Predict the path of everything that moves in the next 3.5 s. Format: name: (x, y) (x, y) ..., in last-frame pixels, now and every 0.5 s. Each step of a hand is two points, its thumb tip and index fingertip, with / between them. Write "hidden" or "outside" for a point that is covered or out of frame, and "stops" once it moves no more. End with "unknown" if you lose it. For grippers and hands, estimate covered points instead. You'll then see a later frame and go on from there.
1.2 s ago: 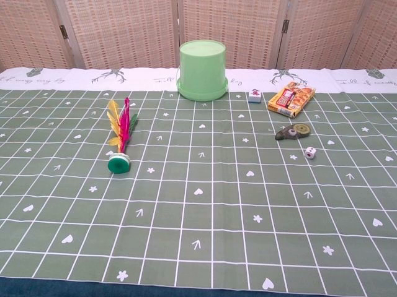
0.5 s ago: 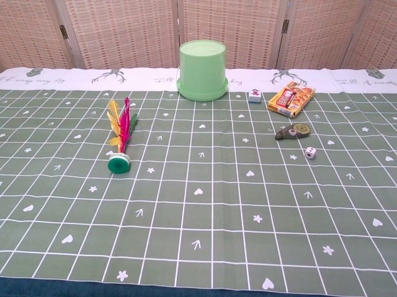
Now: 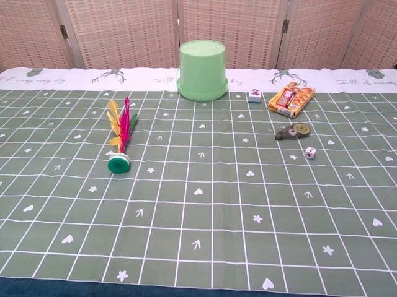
small white die: (310, 153) (310, 153) (310, 153) (310, 153) (312, 153) (310, 147) (258, 135) (186, 110)
robot hand: outside (342, 147)/(325, 121) (322, 155)/(311, 138) (313, 159)/(305, 145) (310, 161)/(307, 149) (307, 154)/(305, 143) (285, 107)/(275, 65) (307, 77)/(290, 16)

